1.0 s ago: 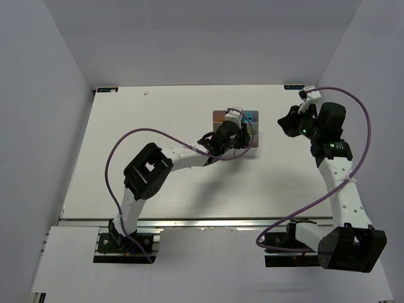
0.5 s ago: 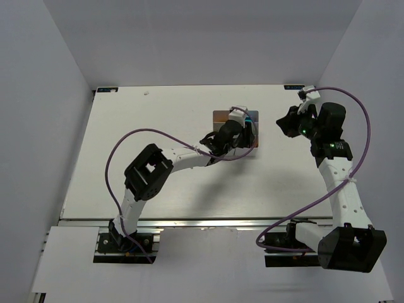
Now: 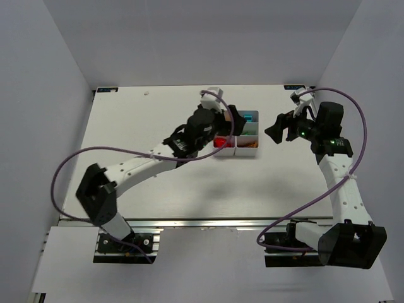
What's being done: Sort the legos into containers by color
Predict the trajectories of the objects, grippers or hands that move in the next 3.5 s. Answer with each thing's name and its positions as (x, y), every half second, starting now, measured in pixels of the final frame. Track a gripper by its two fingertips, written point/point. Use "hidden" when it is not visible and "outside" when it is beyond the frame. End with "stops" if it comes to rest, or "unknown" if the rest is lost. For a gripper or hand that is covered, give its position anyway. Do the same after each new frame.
left gripper: (244, 121)/(239, 133) (210, 125)/(205, 138) (195, 128)/(191, 141) (192, 129)/(187, 143) stops

